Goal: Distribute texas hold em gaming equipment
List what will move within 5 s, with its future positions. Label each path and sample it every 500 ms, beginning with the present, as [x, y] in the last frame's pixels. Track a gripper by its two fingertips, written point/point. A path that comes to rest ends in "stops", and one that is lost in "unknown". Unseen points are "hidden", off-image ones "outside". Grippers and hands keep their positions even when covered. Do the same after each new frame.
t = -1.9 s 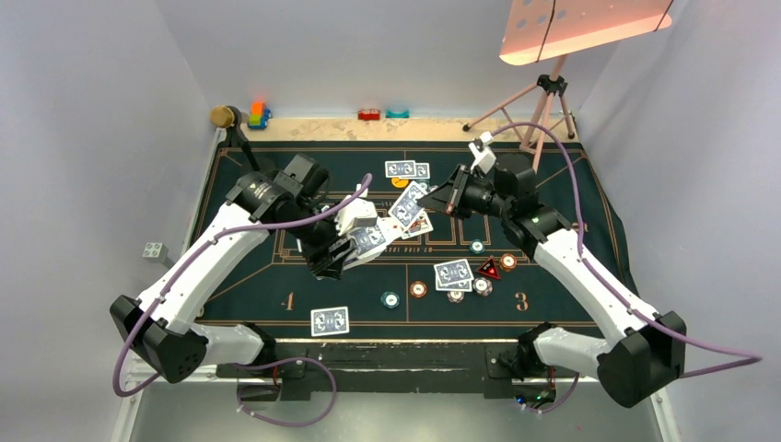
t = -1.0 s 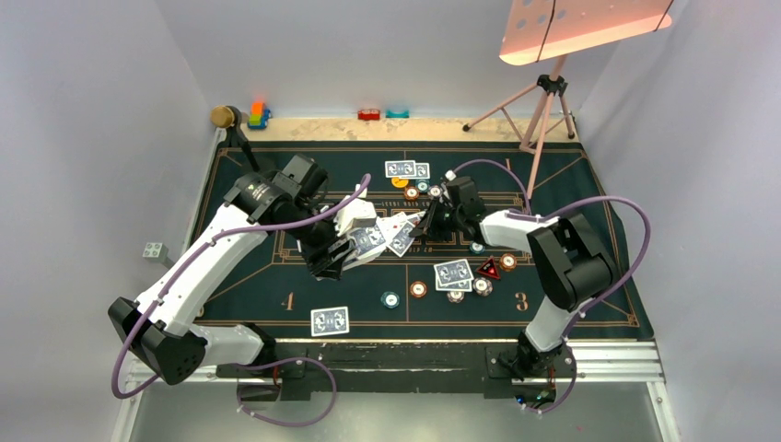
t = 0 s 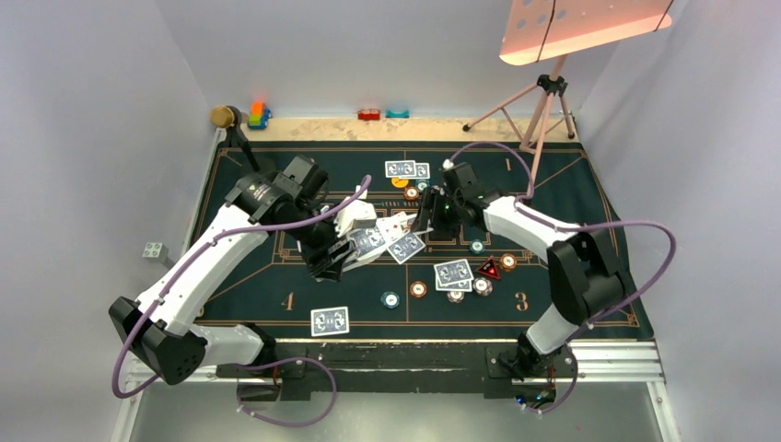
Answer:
blue-backed playing card: [367, 241] [367, 241] [367, 241] [367, 241] [372, 237] [378, 230] [386, 219] [404, 207] [411, 220] [404, 247] [404, 250]
robot's right gripper: [412, 229]/[431, 234] [395, 200]/[416, 204] [367, 230]/[387, 228] [370, 233]/[387, 231] [379, 224]/[389, 223] [385, 219]/[389, 219] [390, 209]/[392, 209] [419, 186]/[419, 186] [419, 222]/[419, 222] [407, 236]/[407, 236] [409, 226]/[426, 229]

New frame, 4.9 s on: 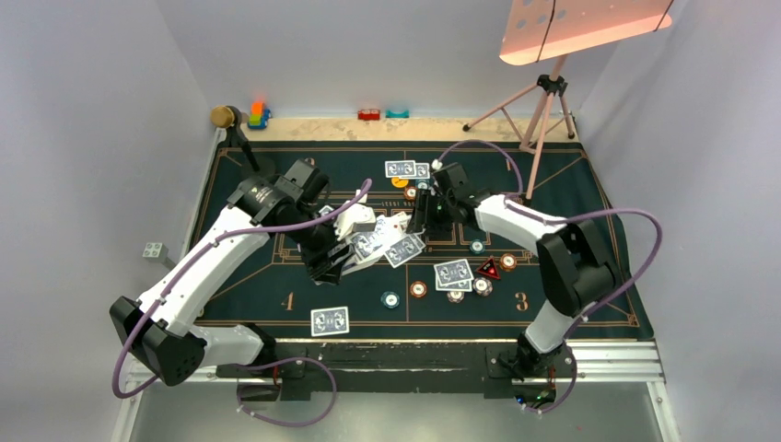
deck of playing cards: [365, 247] [365, 247] [364, 247] [359, 249] [359, 249] [359, 249] [360, 247] [354, 252] [336, 271] [327, 290] [332, 293]
robot's left gripper: [335, 259]/[340, 282] [336, 259]/[341, 282] [337, 257]/[342, 280] [335, 257]/[341, 280] [337, 254]/[343, 277] [338, 251]/[344, 274] [339, 248]/[345, 271] [332, 247]/[341, 280] [299, 231]/[317, 262] [295, 236]/[315, 264] [292, 231]/[314, 258]
robot's right gripper: [408, 230]/[424, 233] [395, 200]/[414, 199] [379, 233]/[397, 228] [371, 238]/[390, 234] [369, 235]/[382, 238] [354, 242]/[362, 246] [353, 245]/[354, 246] [352, 248]/[353, 249] [340, 271]/[342, 272] [330, 286]/[339, 286] [344, 282]/[364, 277]

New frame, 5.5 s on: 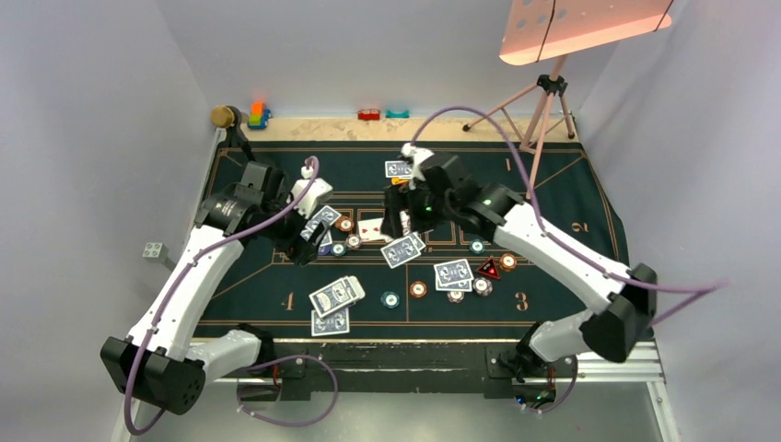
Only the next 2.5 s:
robot's left gripper: [291, 233]/[316, 257] [271, 216]/[302, 231] [265, 207]/[296, 214] [270, 205]/[301, 211] stops
robot's right gripper: [383, 229]/[411, 221] [469, 196]/[505, 204] [525, 195]/[557, 211] [534, 196]/[565, 212] [518, 190]/[552, 200] [518, 190]/[552, 199]

